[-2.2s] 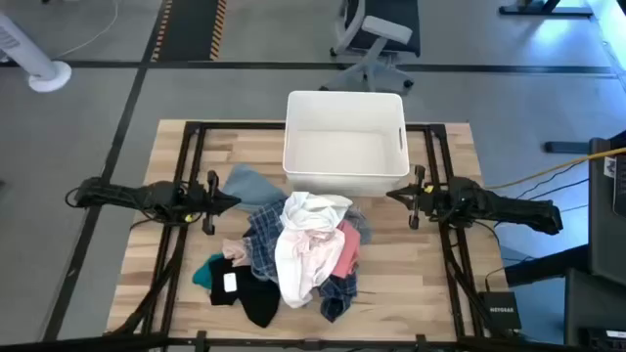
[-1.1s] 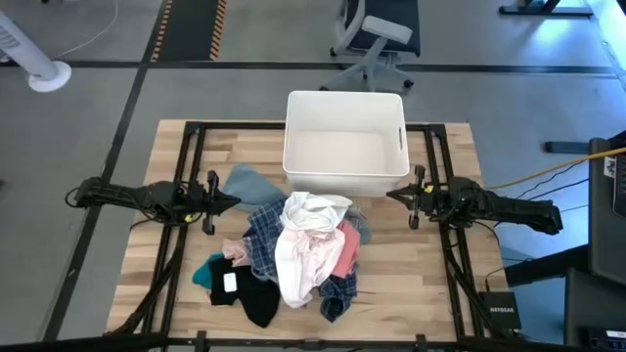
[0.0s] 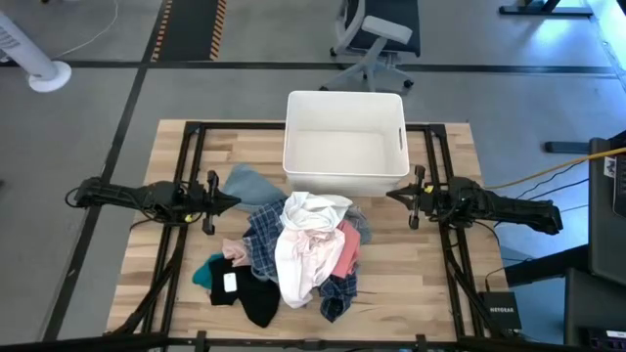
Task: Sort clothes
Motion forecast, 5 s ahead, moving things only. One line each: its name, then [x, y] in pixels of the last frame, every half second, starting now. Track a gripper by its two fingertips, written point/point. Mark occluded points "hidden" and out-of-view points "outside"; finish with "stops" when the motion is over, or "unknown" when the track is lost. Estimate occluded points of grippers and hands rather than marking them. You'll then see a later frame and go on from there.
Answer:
robot's right gripper: [386, 195]/[386, 195] [386, 195]/[386, 195] [386, 195]/[386, 195] [405, 178]/[405, 178] [426, 165]/[427, 164] [370, 161]/[370, 160] [343, 189]/[343, 188] [321, 206]/[321, 205] [332, 224]/[325, 209] [333, 230]/[325, 215] [324, 229]/[317, 218]

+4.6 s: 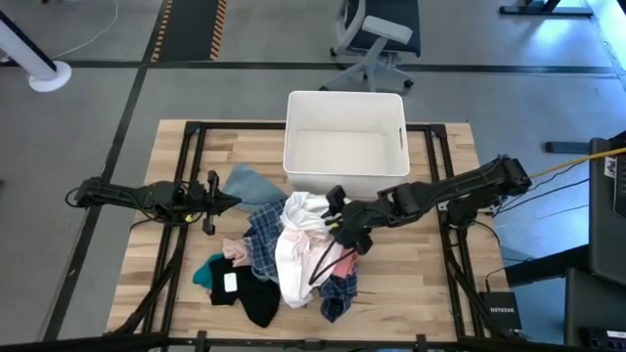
white garment: [315, 213] [313, 212] [313, 200] [314, 188] [326, 160] [342, 131] [345, 137] [349, 143] [355, 150] stops
robot's right gripper: [330, 234]/[321, 218] [322, 227]/[316, 218] [318, 211]/[317, 208] [320, 177]/[319, 175] [332, 127]/[332, 124] [360, 84]/[360, 82] [364, 93]/[364, 90] [372, 104]/[372, 102] [374, 119]/[376, 105] [340, 162]/[337, 144] [320, 240]/[310, 225]

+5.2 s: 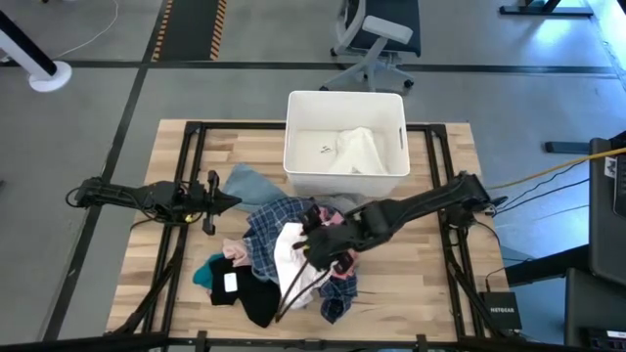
pale pink garment: [306, 260] [305, 260] [304, 260] [299, 256] [304, 218] [314, 183] [326, 152] [336, 128] [338, 139] [342, 155] [342, 158]
robot's right gripper: [311, 249]/[301, 235] [303, 248]/[293, 235] [298, 241]/[298, 241] [295, 223]/[295, 223] [304, 189]/[303, 187] [328, 134]/[328, 132] [344, 104]/[343, 102] [349, 97]/[349, 95] [350, 117]/[350, 115] [350, 128]/[350, 114] [339, 163]/[334, 148]

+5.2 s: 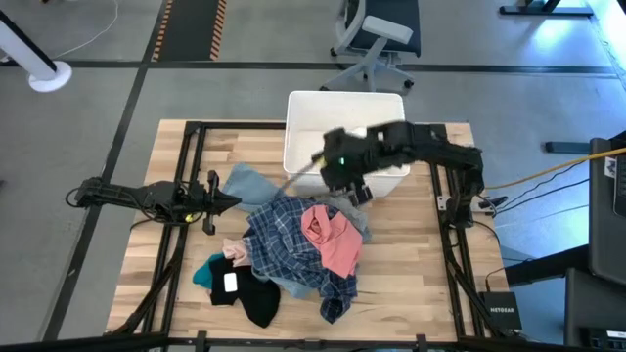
coral red garment: [334, 240] [334, 240] [334, 240] [333, 238] [332, 235] [332, 228] [332, 213] [330, 190] [332, 147] [340, 127] [331, 151]
robot's right gripper: [332, 183]/[326, 169] [329, 232]/[319, 220] [333, 251]/[322, 240] [334, 246]/[323, 236] [335, 241]/[329, 237] [328, 235]/[326, 234] [325, 211]/[323, 209] [334, 159]/[333, 158] [343, 118]/[342, 116] [348, 106]/[348, 104] [342, 129]/[342, 126]

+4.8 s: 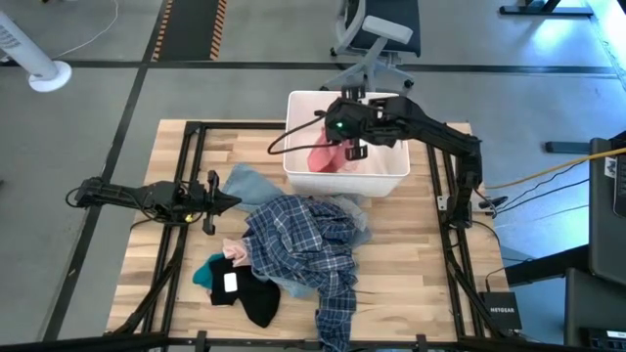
small blush pink garment: [240, 253] [240, 253] [240, 253] [240, 253] [240, 253] [240, 253] [240, 253] [238, 253] [238, 252] [242, 250] [251, 235]
robot's right gripper: [343, 120]/[342, 118] [341, 141]/[339, 128] [312, 179]/[306, 162] [288, 227]/[278, 212] [257, 251]/[248, 237] [232, 263]/[224, 249] [242, 262]/[235, 250] [252, 262]/[243, 251] [245, 254]/[241, 249] [243, 254]/[242, 253] [249, 243]/[248, 242]

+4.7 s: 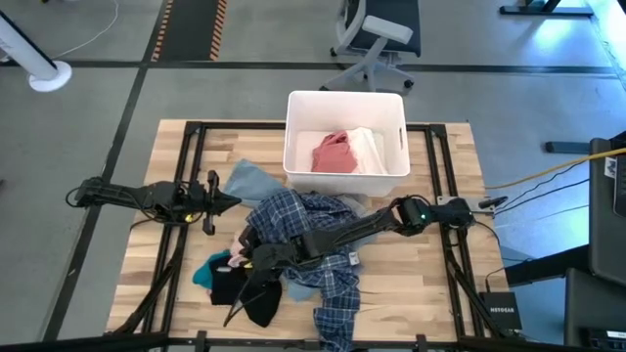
small blush pink garment: [244, 249] [256, 225] [268, 201] [281, 177] [315, 127] [313, 147] [313, 161] stops
robot's left gripper: [242, 201]/[242, 201] [242, 201]/[242, 201] [242, 201]/[242, 201] [242, 201]/[242, 201] [242, 201]/[242, 201] [242, 201]/[242, 201] [242, 201]/[242, 201] [242, 201]/[242, 201] [242, 200]/[242, 200] [242, 200]/[242, 200] [233, 190]/[233, 190]
robot's right gripper: [241, 252]/[241, 252] [251, 236]/[250, 235] [264, 205]/[263, 203] [290, 152]/[290, 150] [337, 110]/[337, 108] [334, 127]/[334, 120] [332, 158]/[330, 143] [347, 181]/[342, 168] [369, 189]/[368, 176] [357, 218]/[355, 205] [340, 226]/[339, 213]

